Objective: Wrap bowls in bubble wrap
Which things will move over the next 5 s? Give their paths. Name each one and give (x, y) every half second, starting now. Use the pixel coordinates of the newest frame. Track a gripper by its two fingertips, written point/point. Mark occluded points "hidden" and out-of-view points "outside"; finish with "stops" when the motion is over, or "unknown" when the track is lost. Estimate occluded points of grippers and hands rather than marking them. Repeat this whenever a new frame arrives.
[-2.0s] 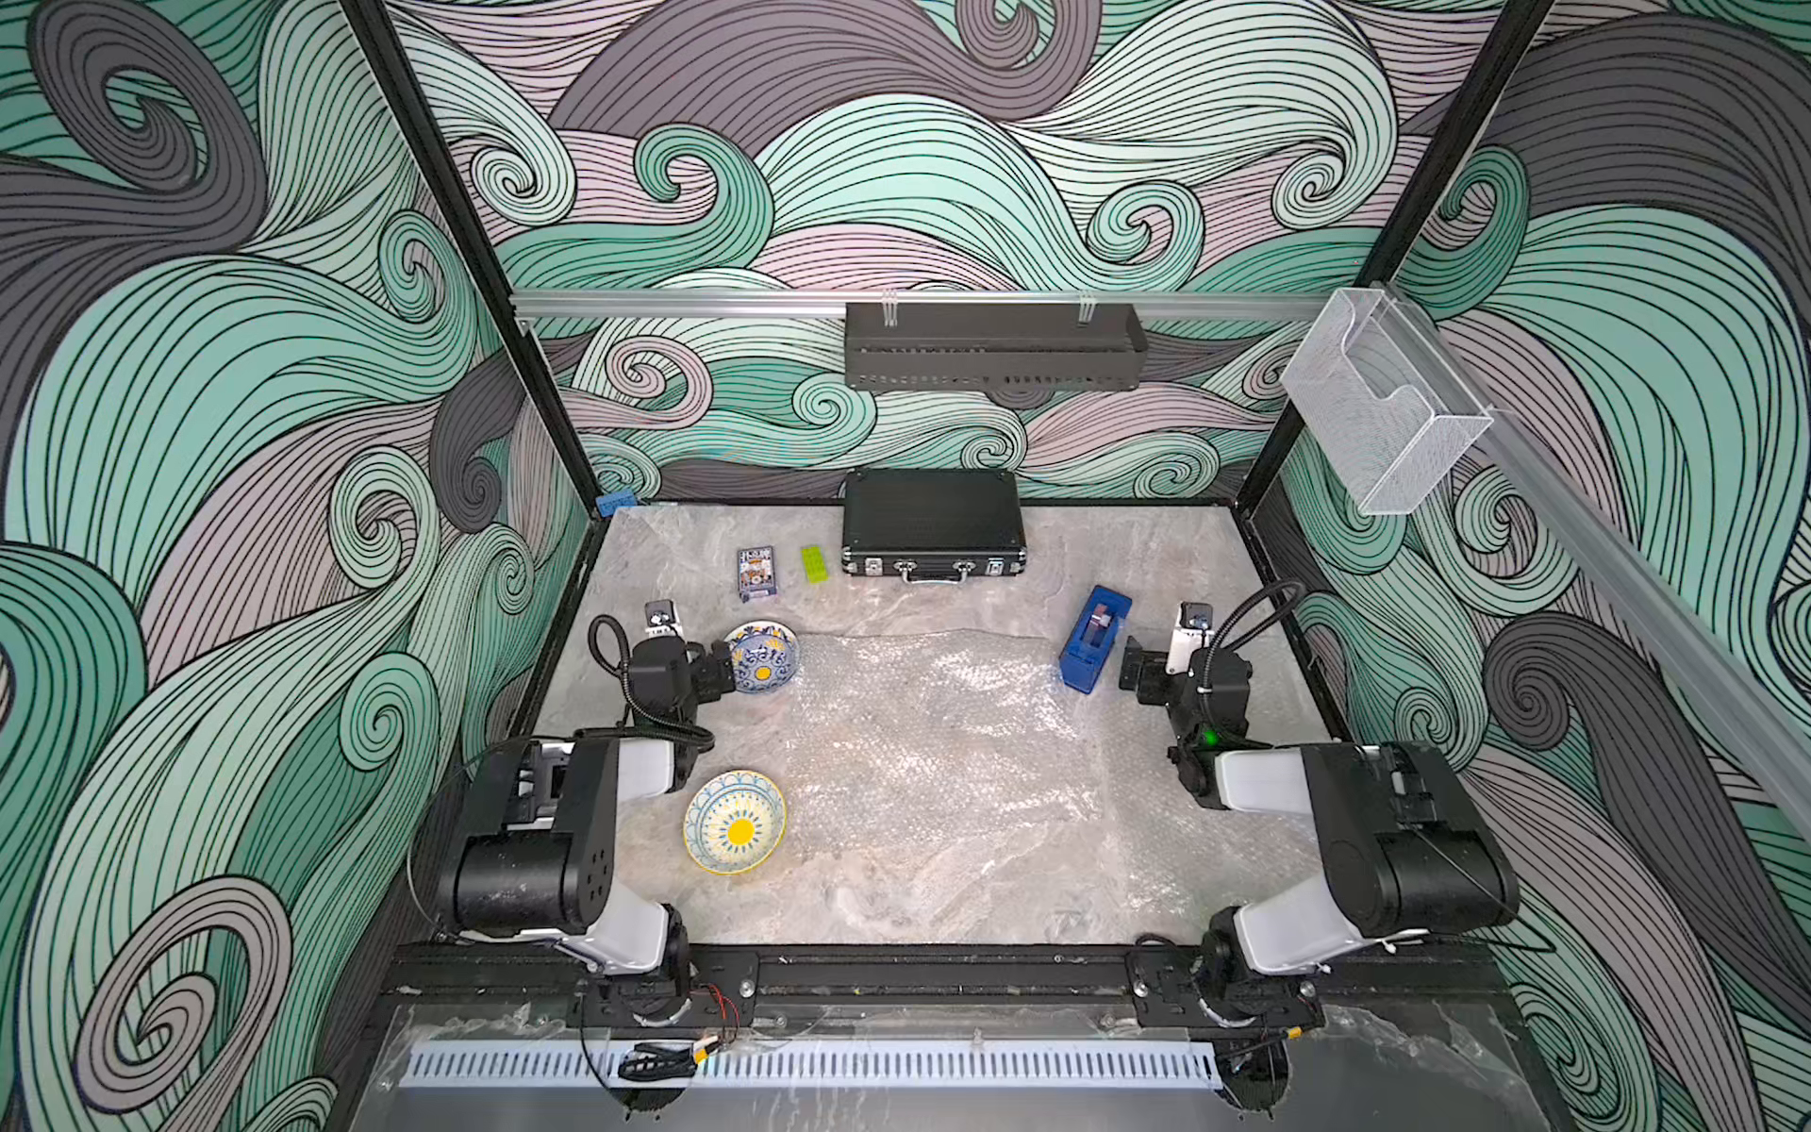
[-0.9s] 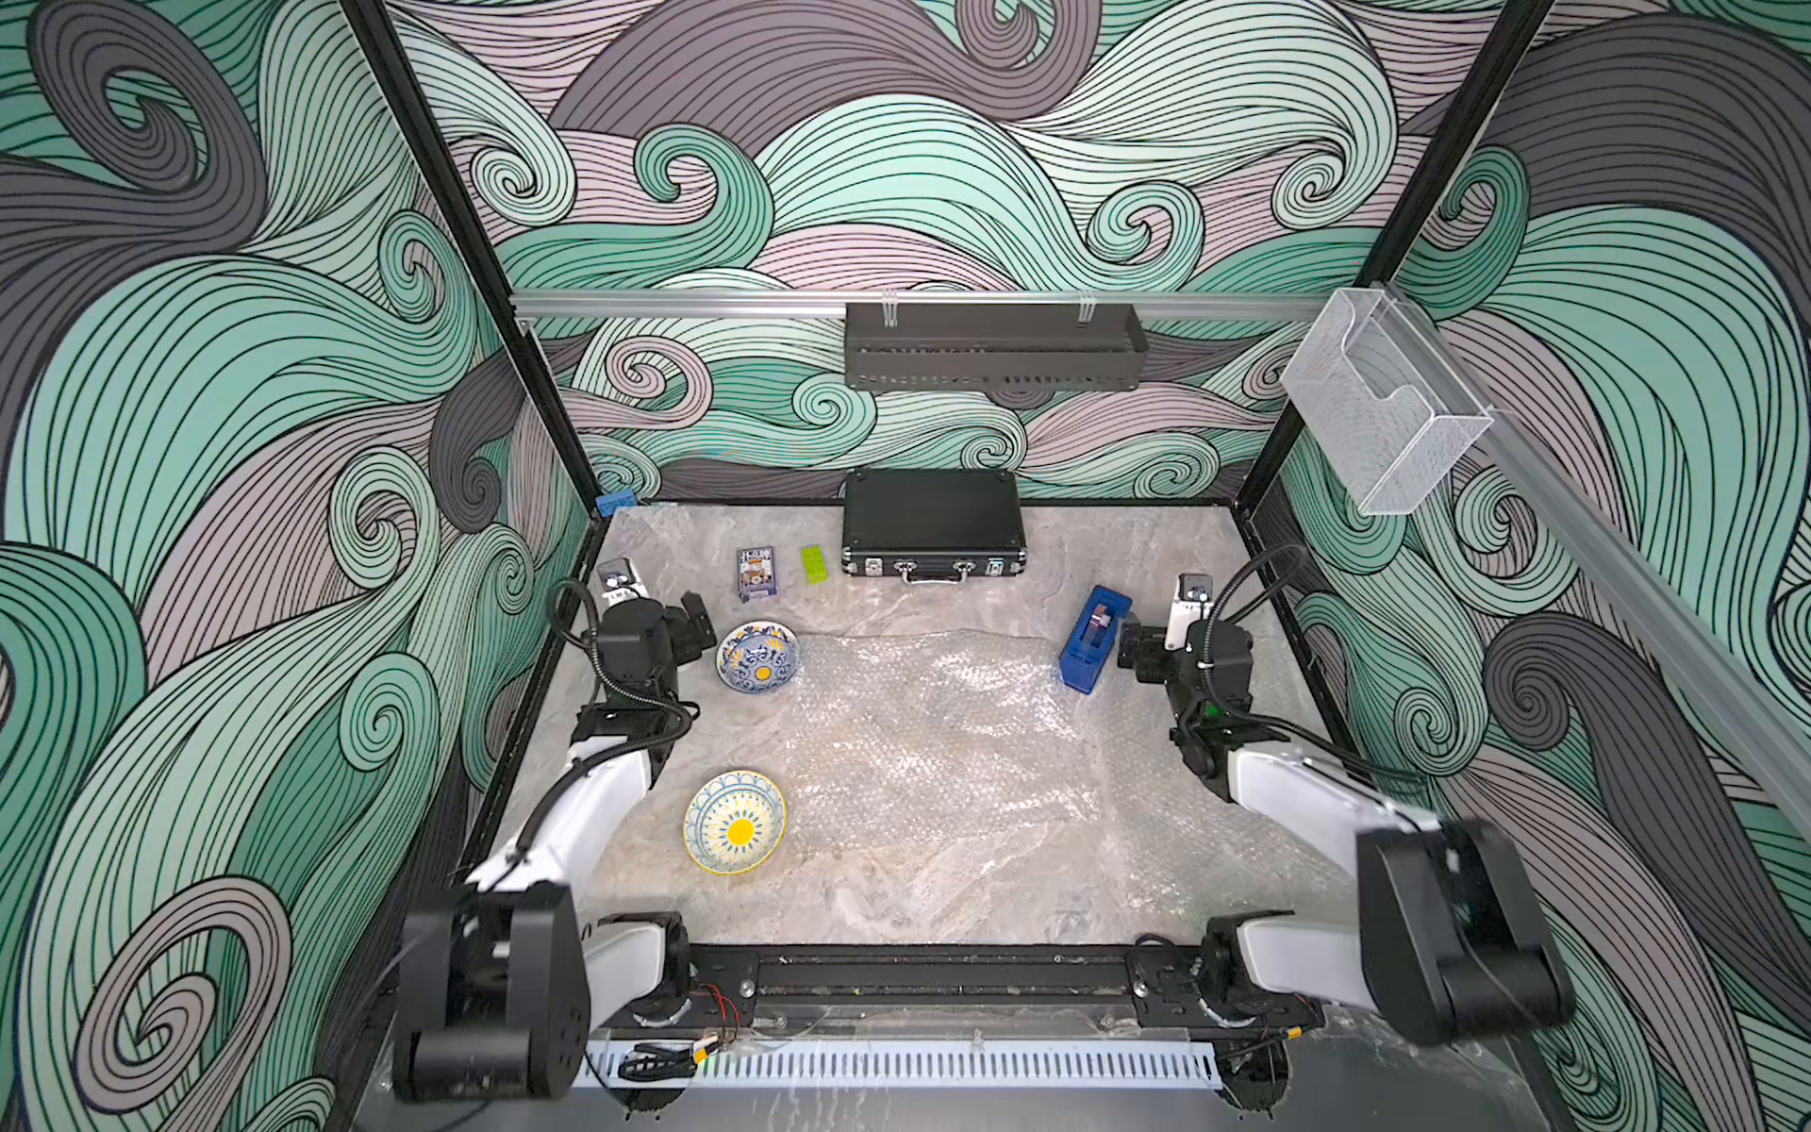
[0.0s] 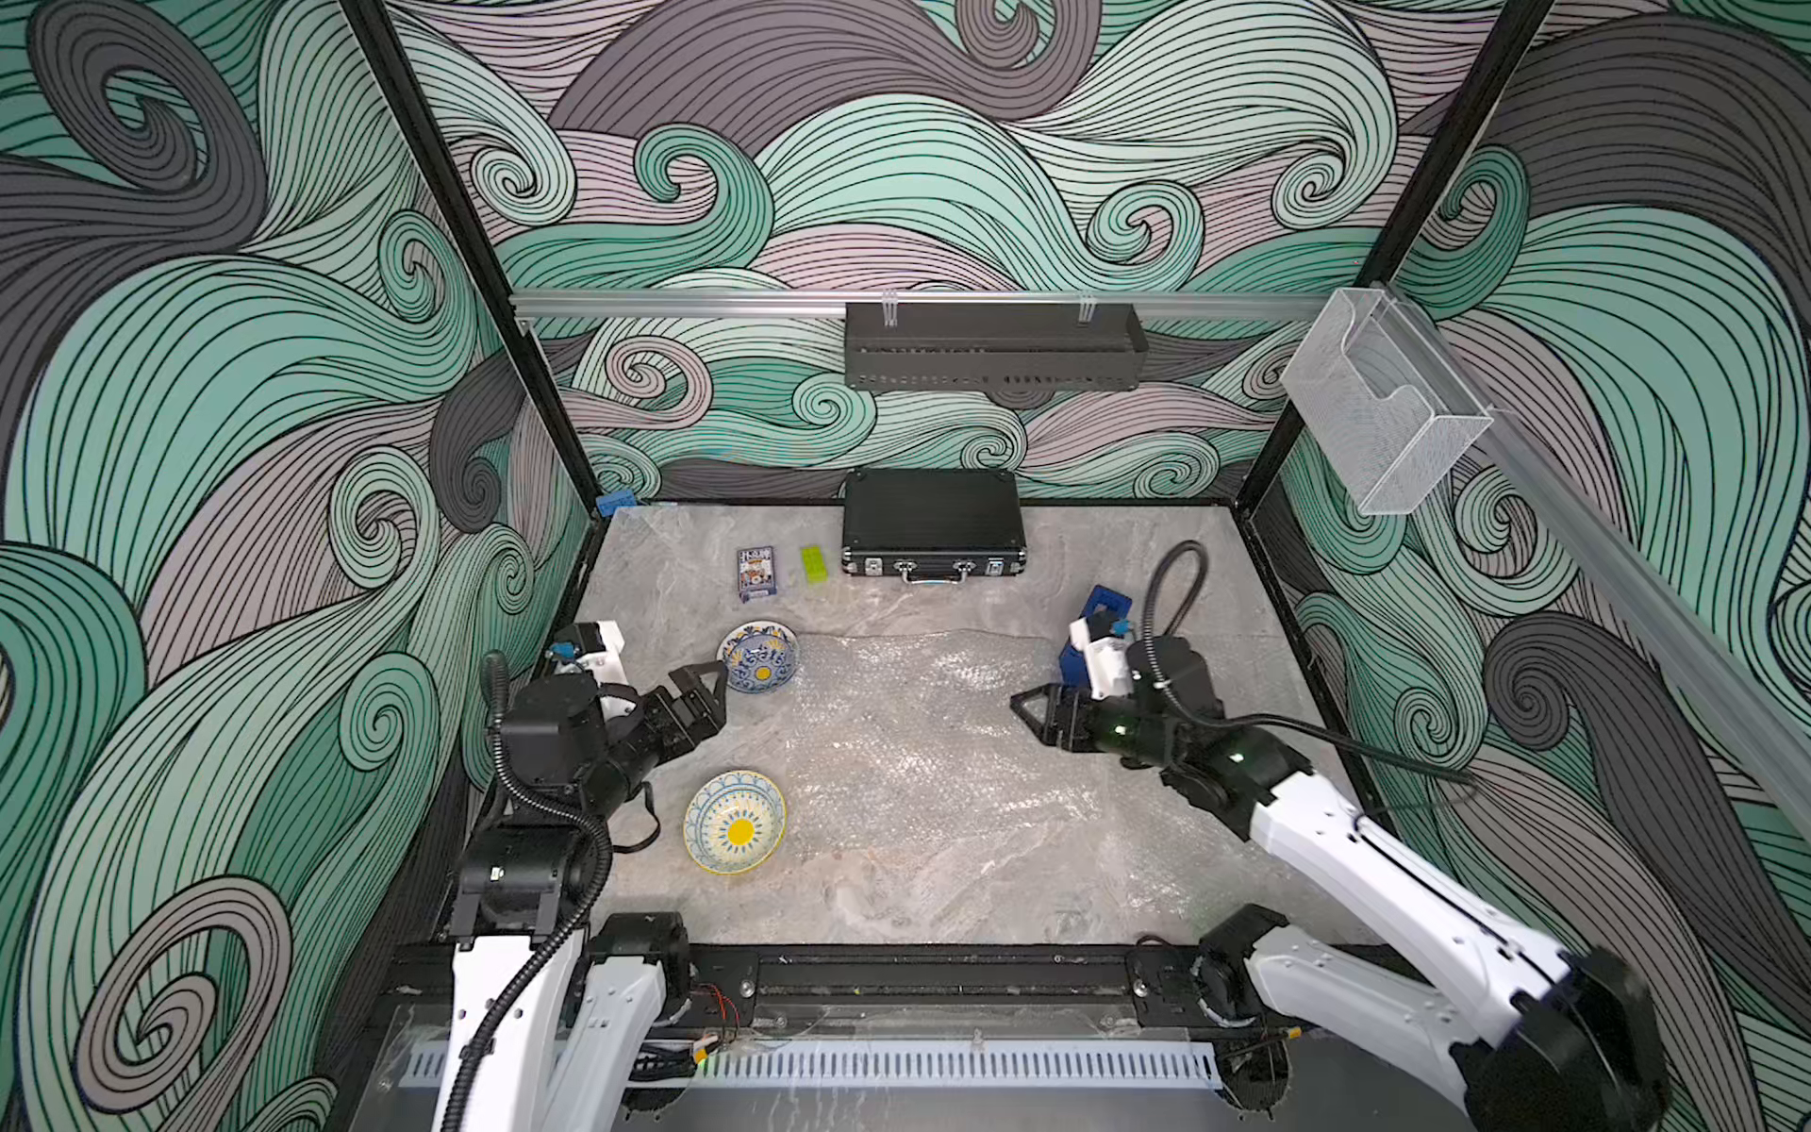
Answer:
blue patterned bowl: (758, 657) (758, 657) (758, 657) (758, 657) (758, 657) (758, 657) (756, 657) (756, 668) (890, 689) (939, 763) (938, 769)
robot's right gripper: (1012, 702)/(1046, 704) (912, 750)/(949, 745) (906, 794)/(948, 780) (925, 851)/(970, 835) (880, 767)/(926, 758) (793, 649)/(830, 646) (786, 665)/(810, 664) (796, 660)/(798, 660) (934, 665)/(936, 664) (978, 755)/(980, 755) (968, 762)/(981, 761)

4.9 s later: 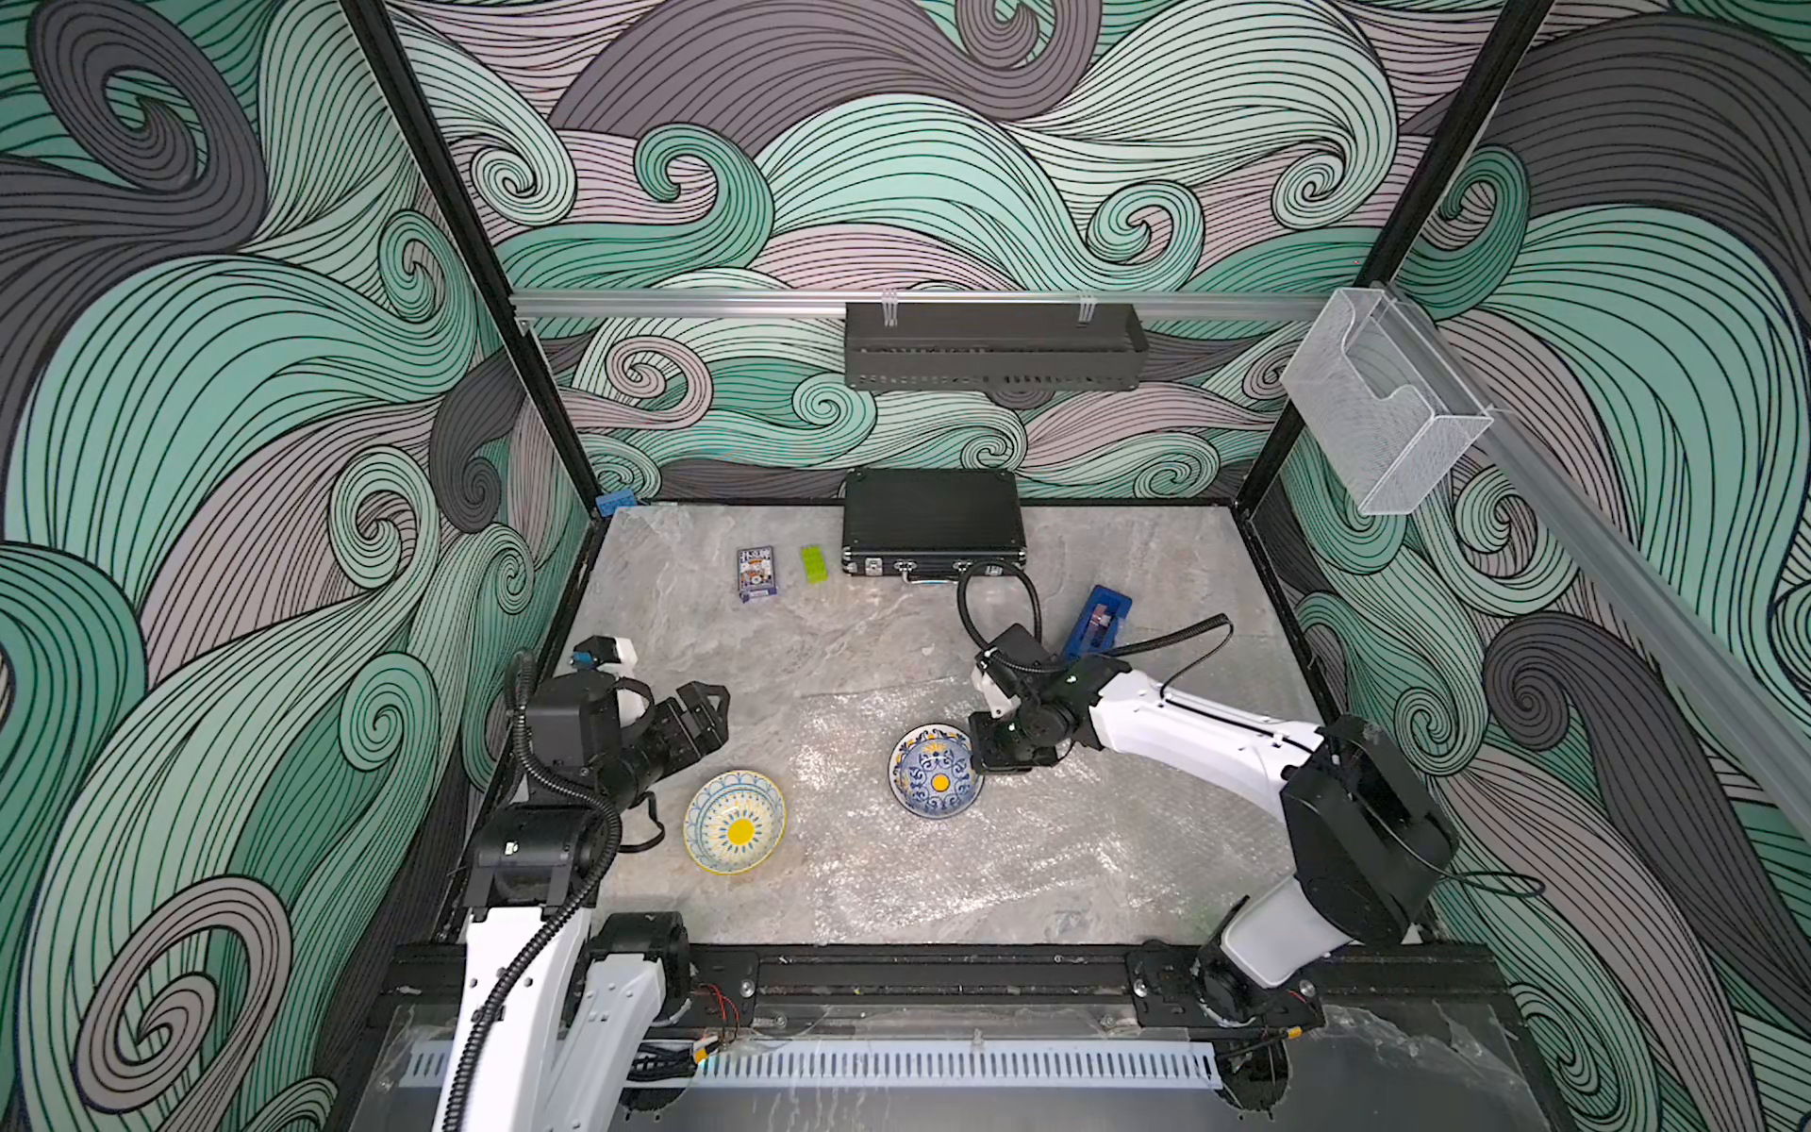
clear bubble wrap sheet: (948, 781) (948, 781) (948, 781) (948, 782) (950, 785) (958, 790) (975, 798) stops
robot's left gripper: (668, 723)/(726, 693) (723, 729)/(767, 695) (768, 731)/(810, 702) (783, 742)/(819, 719) (823, 704)/(825, 703) (886, 711)/(888, 711) (950, 762)/(952, 762) (956, 774)/(958, 775) (951, 776)/(962, 781) (892, 733)/(934, 746) (880, 776)/(923, 786)
robot's right gripper: (974, 763)/(979, 763) (946, 742)/(1007, 738) (964, 729)/(1021, 722) (975, 710)/(1030, 704) (977, 714)/(1032, 709) (980, 712)/(1034, 710) (980, 698)/(1021, 703) (956, 718)/(964, 722) (952, 755)/(956, 757) stops

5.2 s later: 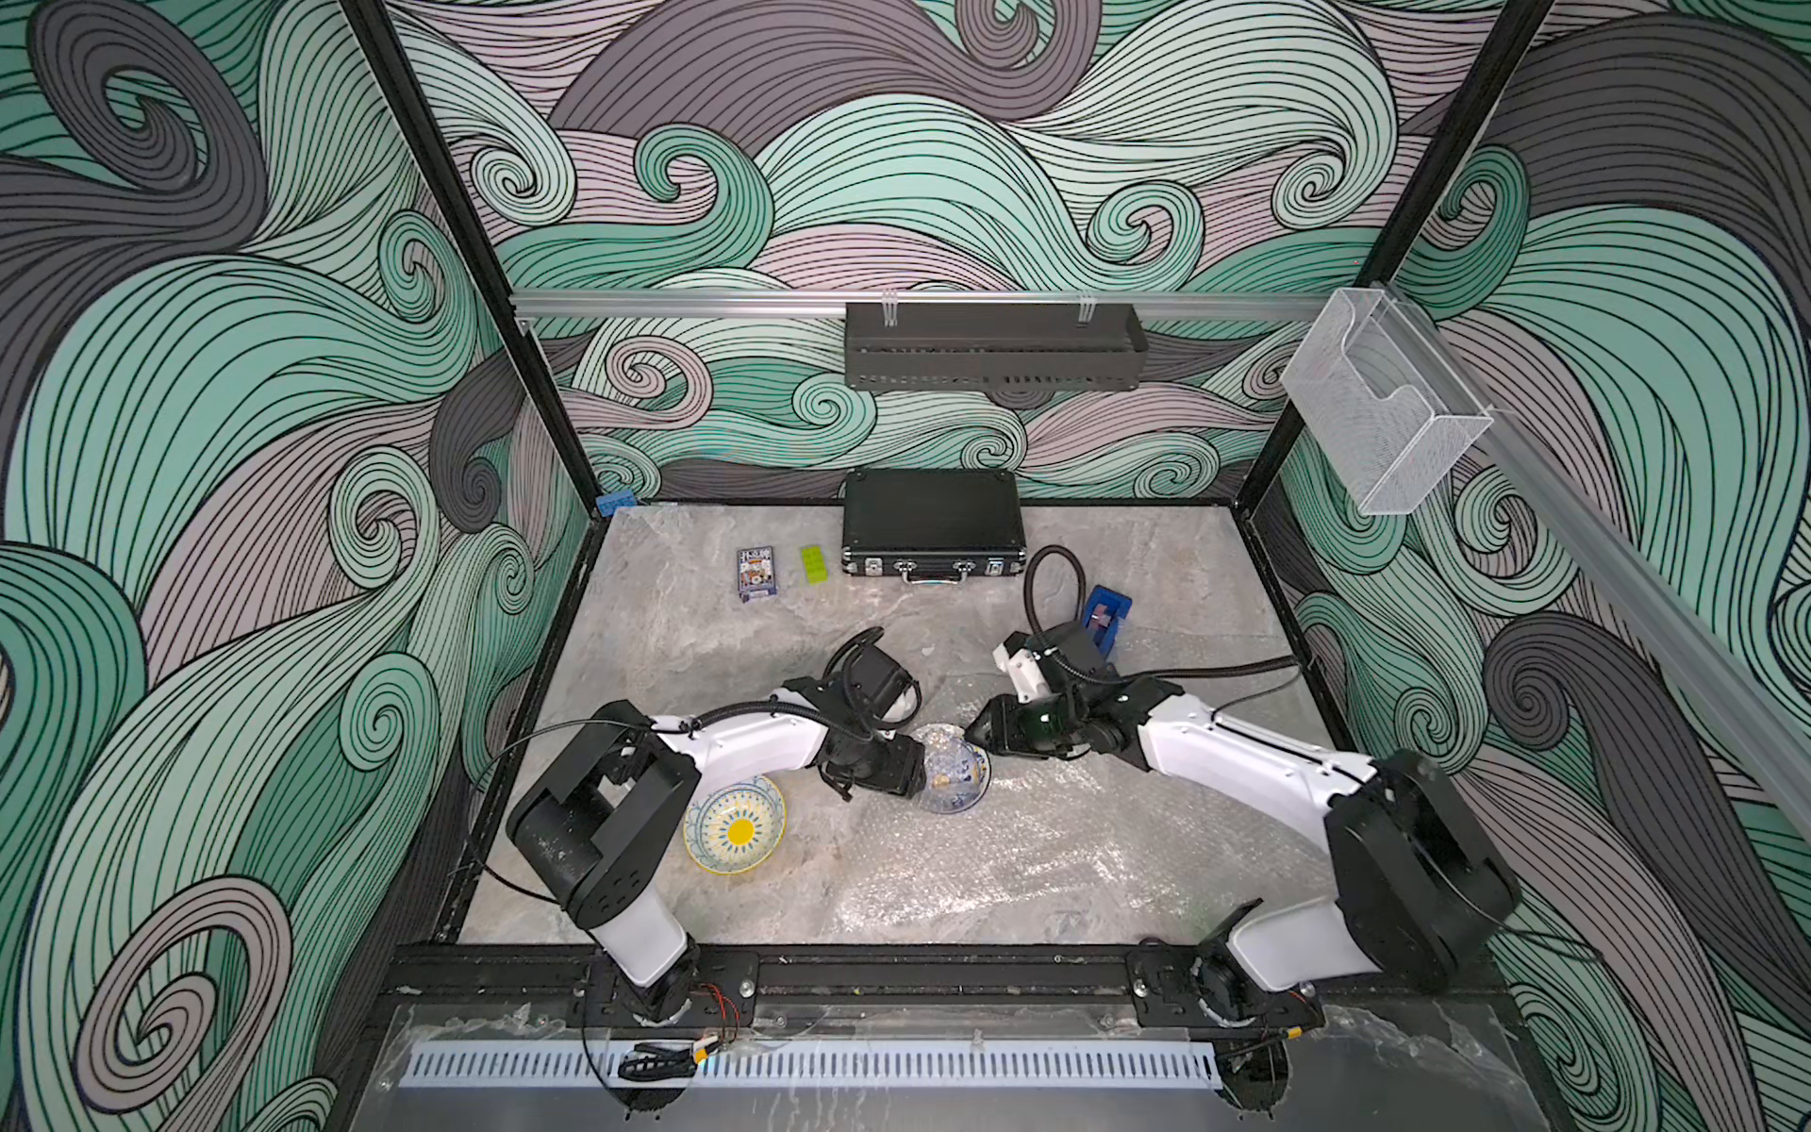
clear bubble wrap sheet: (985, 804) (985, 804) (985, 803) (979, 805) (960, 820) stops
robot's left gripper: (879, 775)/(922, 785) (881, 775)/(924, 784) (884, 774)/(927, 783) (885, 774)/(927, 783) (886, 774)/(927, 782) (882, 760)/(927, 767) (882, 744)/(933, 747) (879, 762)/(922, 765) stops
robot's right gripper: (968, 734)/(989, 737) (1054, 698)/(1103, 717) (1030, 699)/(1066, 716) (1015, 706)/(1016, 706) (950, 778)/(951, 777) (942, 788)/(943, 788) (942, 790)/(943, 790) (933, 783)/(964, 768) (1025, 816)/(1074, 813) (1040, 873)/(1080, 877) (1051, 847)/(1055, 848)

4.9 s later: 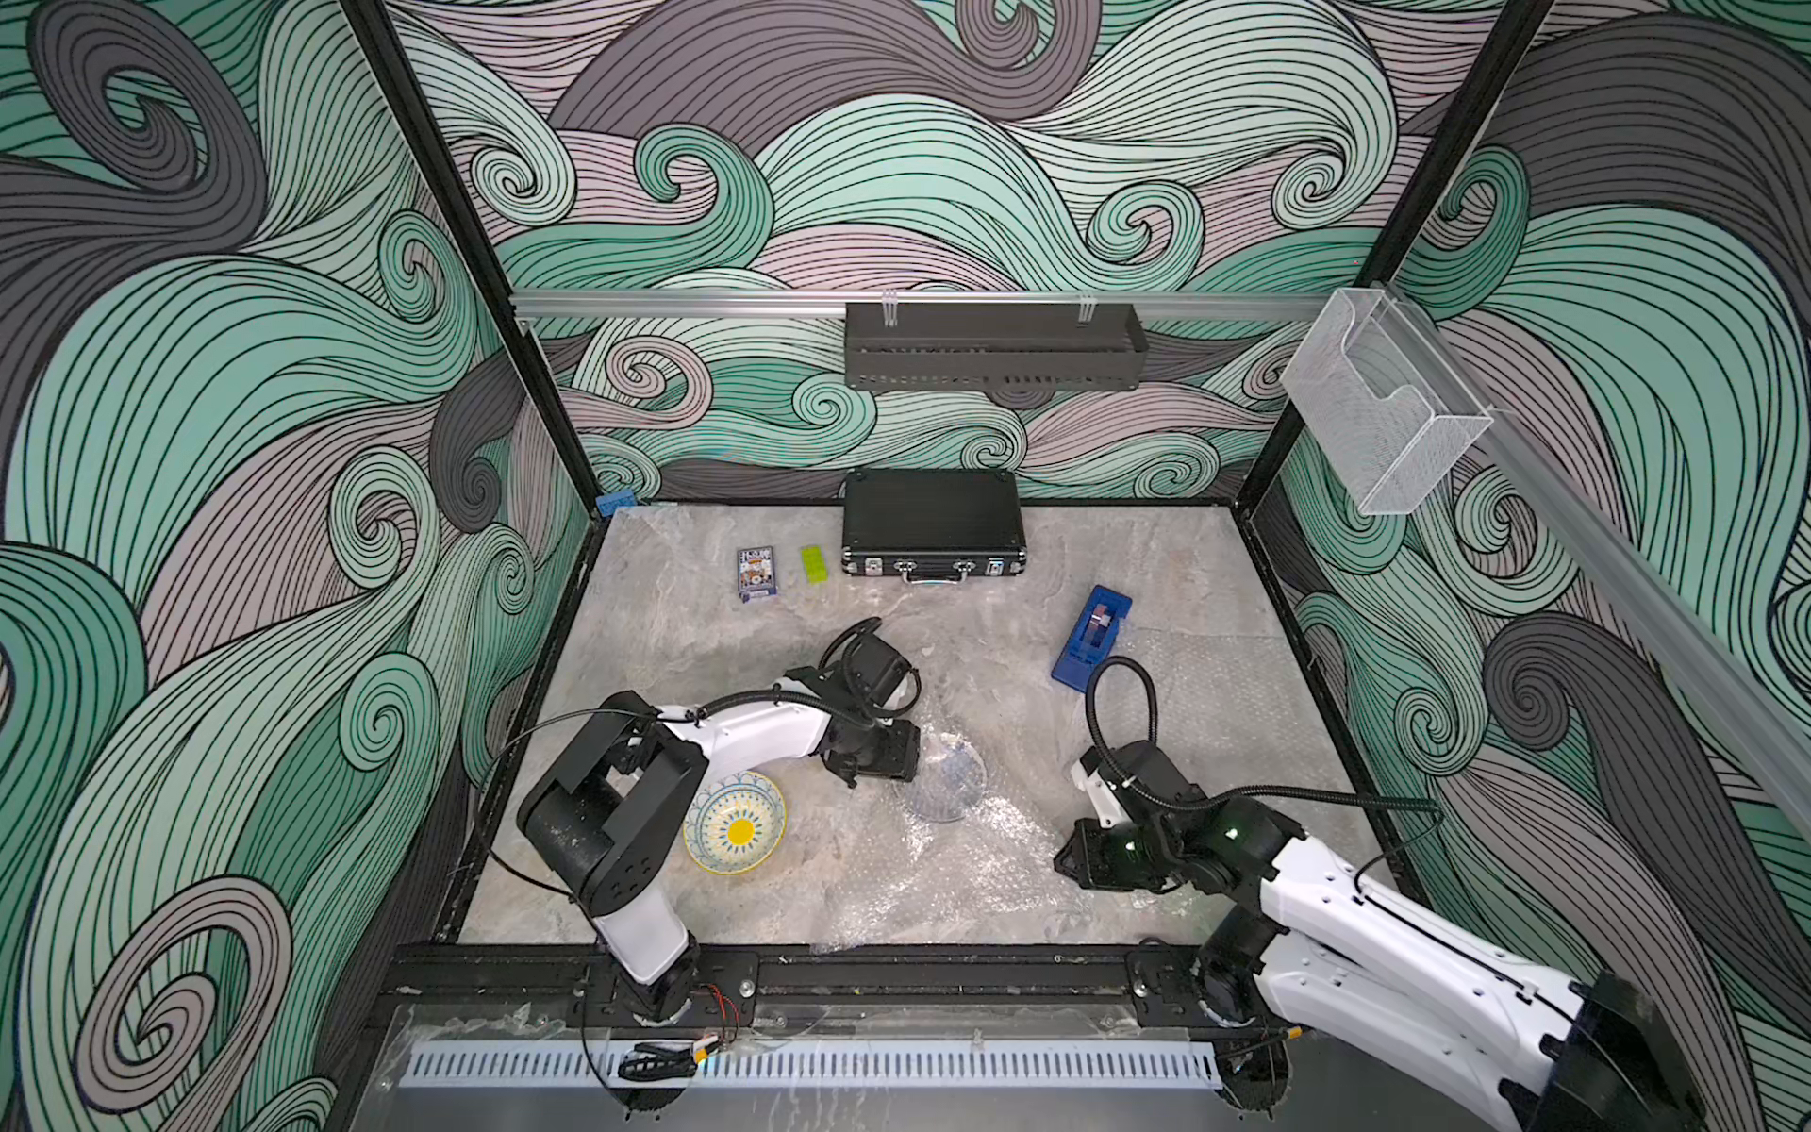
robot's right gripper: (1056, 865)/(1063, 865) (1012, 802)/(1015, 802) (972, 785)/(974, 785) (943, 752)/(945, 751) (927, 765)/(928, 765) (925, 767)/(927, 767) (925, 767)/(928, 767) (953, 765)/(978, 763) (984, 784)/(1015, 774) (1017, 771)/(1066, 761) (1023, 793)/(1070, 774)

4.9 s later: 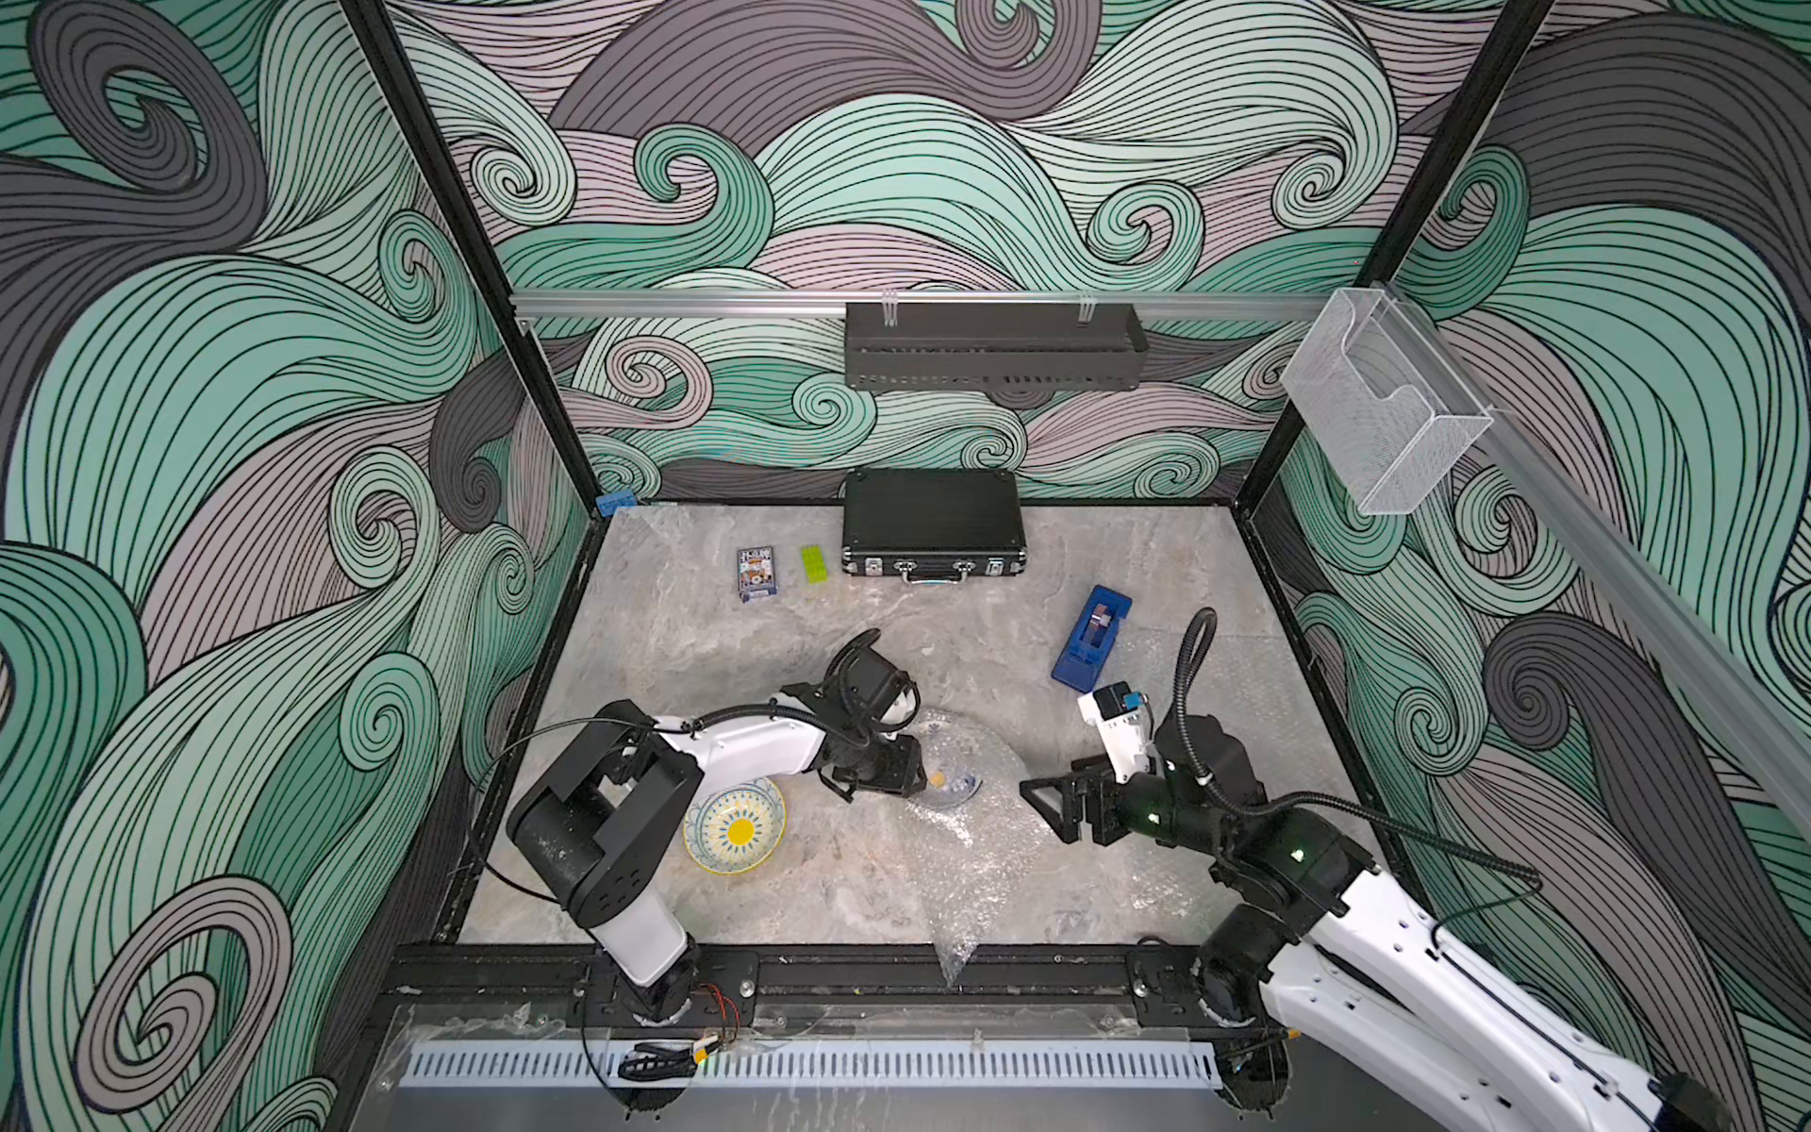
robot's left gripper: (896, 781)/(924, 784) (896, 782)/(923, 786) (896, 782)/(922, 786) (898, 781)/(923, 784) (899, 781)/(922, 784) (884, 777)/(920, 783) (873, 740)/(928, 744) (871, 747)/(922, 745) (889, 746)/(924, 743) (882, 756)/(916, 752) (879, 758)/(912, 755)
robot's right gripper: (1021, 788)/(1070, 768) (1022, 818)/(1067, 799) (1031, 784)/(1058, 774) (1007, 742)/(1017, 737) (930, 739)/(938, 735) (916, 755)/(921, 752) (919, 762)/(925, 758) (920, 765)/(925, 761) (919, 768)/(931, 760) (934, 762)/(948, 751) (925, 753)/(931, 751)

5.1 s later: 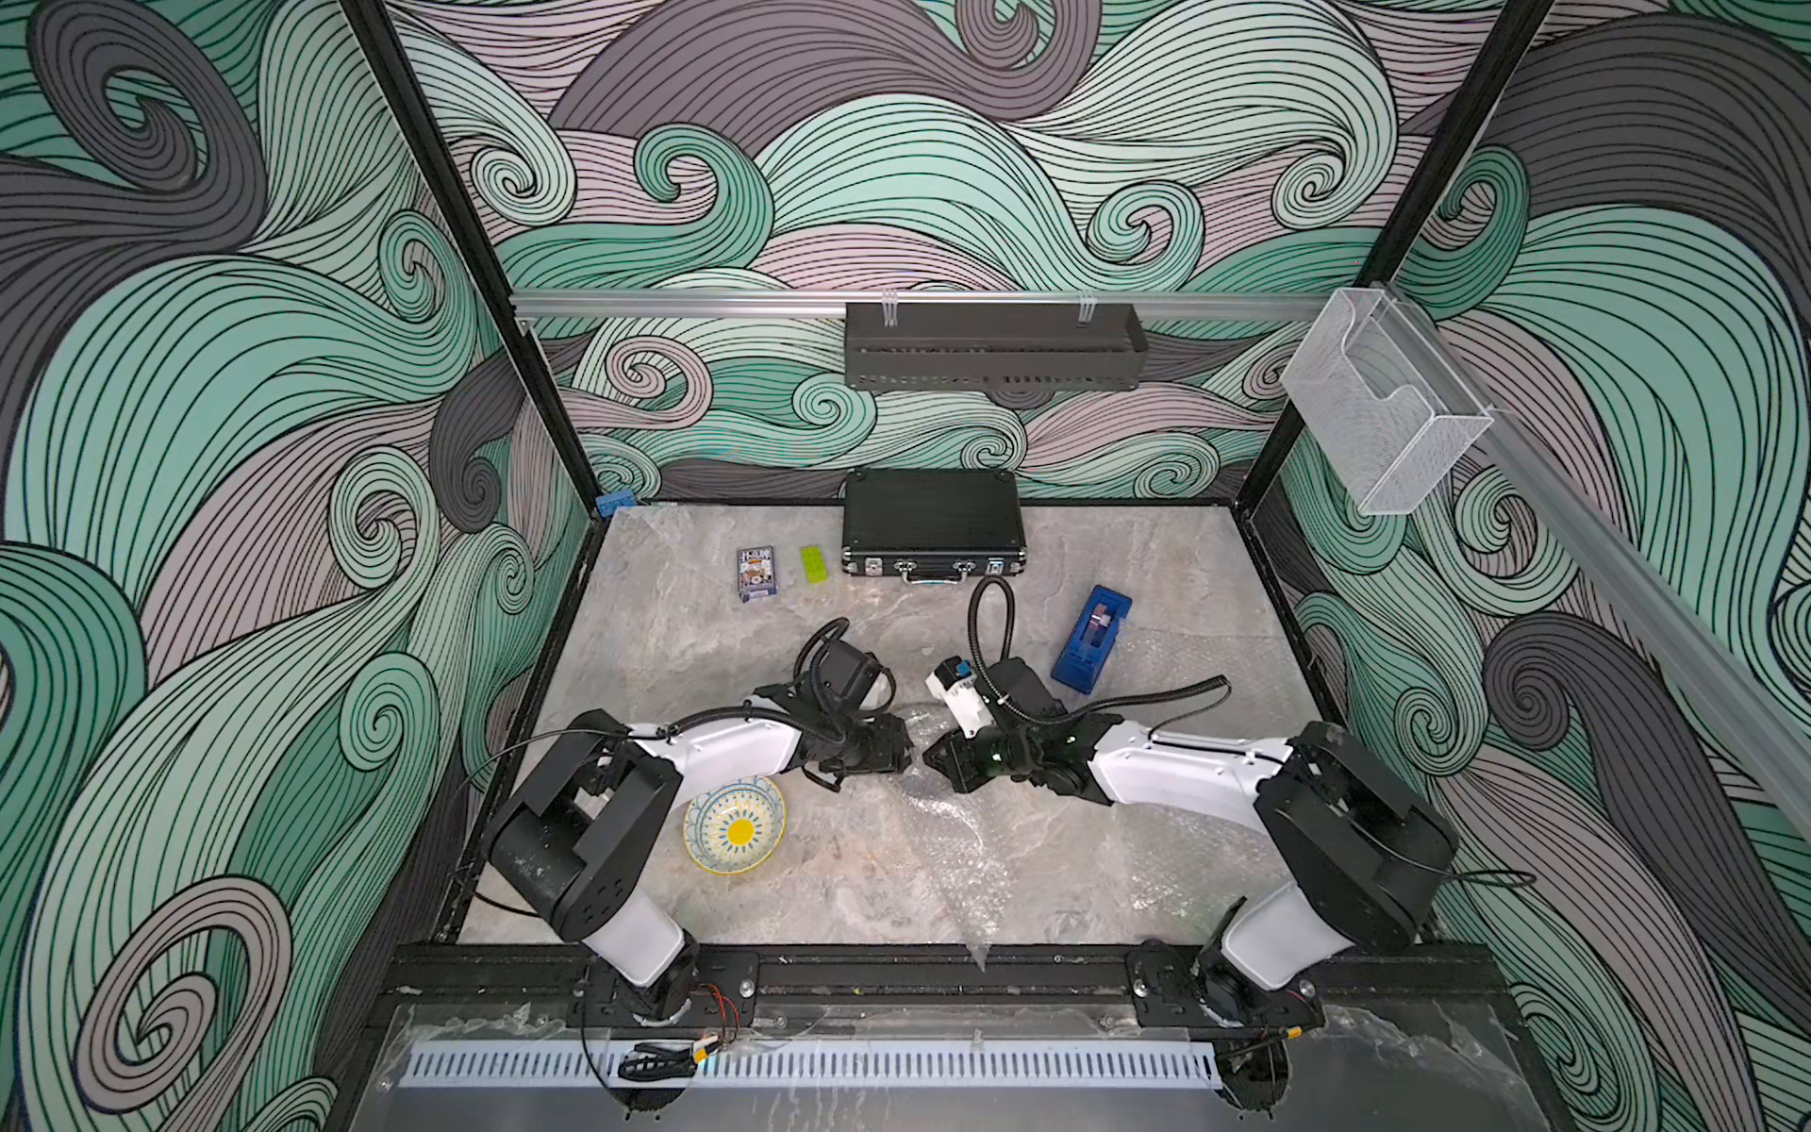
robot's right gripper: (925, 759)/(930, 756) (916, 768)/(922, 765) (921, 772)/(934, 764) (1001, 847)/(1033, 833) (1007, 871)/(1036, 865) (994, 870)/(1005, 868) (979, 829)/(980, 828) (982, 845)/(1008, 845) (1008, 885)/(1034, 891) (987, 902)/(1007, 906) (971, 891)/(973, 891)

